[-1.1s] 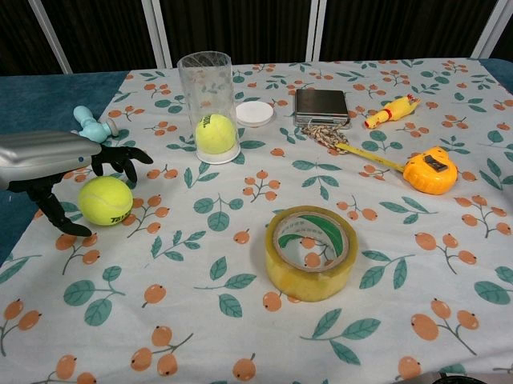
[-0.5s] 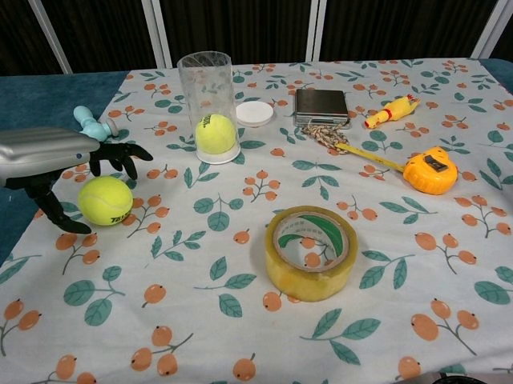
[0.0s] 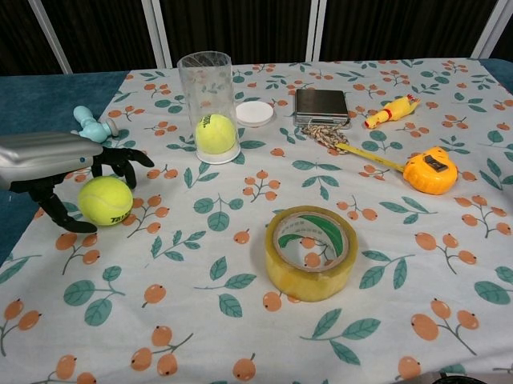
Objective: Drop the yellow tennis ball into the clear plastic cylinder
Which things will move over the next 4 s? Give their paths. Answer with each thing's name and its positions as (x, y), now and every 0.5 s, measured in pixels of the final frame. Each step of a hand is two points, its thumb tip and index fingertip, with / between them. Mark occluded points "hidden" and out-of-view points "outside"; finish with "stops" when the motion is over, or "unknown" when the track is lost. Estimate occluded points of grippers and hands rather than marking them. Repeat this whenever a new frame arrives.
yellow tennis ball: (105, 201) (104, 196) (104, 129) (131, 47) (183, 29) (209, 64) (209, 99) stops
five-fingered robot hand: (95, 230)/(152, 165) (99, 224)/(143, 176) (107, 159)/(140, 111) (137, 73)/(161, 27) (189, 53)/(207, 11) (214, 67)/(231, 20) (207, 53)/(227, 8) (196, 26)/(218, 0) outside

